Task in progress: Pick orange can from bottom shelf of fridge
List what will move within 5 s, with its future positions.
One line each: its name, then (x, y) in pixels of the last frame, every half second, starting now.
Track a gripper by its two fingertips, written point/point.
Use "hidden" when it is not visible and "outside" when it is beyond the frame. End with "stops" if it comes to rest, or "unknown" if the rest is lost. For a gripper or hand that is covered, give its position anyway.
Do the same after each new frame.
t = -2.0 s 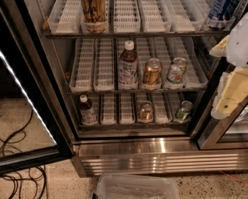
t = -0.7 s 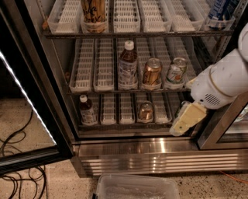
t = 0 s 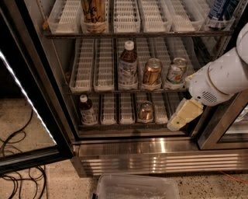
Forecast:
robot gripper: (170, 128)/(186, 79) (163, 129)/(182, 86) (148, 134)/(174, 102) (142, 137)/(171, 110) (139, 134)/(170, 110) (136, 137)/(169, 116) (133, 149)/(169, 128) (138, 144)/(176, 129) (139, 139)/(177, 126) (139, 140)/(176, 133) (133, 143)/(170, 137)

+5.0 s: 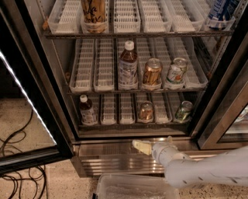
robot gripper: (133, 143)/(170, 137) (128, 137)/(165, 134) (130, 134)/(168, 132) (129, 131)/(167, 129) (129, 126)/(167, 123) (127, 122)/(164, 118) (125, 118)/(162, 113) (125, 113)/(161, 107) (127, 108)/(163, 103) (130, 106)/(167, 102) (131, 107)/(167, 103)

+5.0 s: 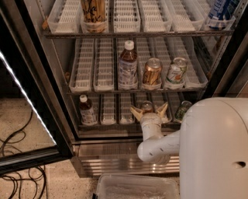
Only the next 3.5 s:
orange can: (146, 111) (146, 110) (147, 109) (148, 108) (150, 107) (146, 107) (143, 108) (135, 118)
robot gripper: (131, 107)/(167, 103) (134, 106)/(158, 104) (137, 104)/(157, 103) (138, 103)/(158, 102) (139, 103)/(159, 101) (136, 103)/(156, 100) (133, 104)/(153, 101) (125, 113)/(144, 108)

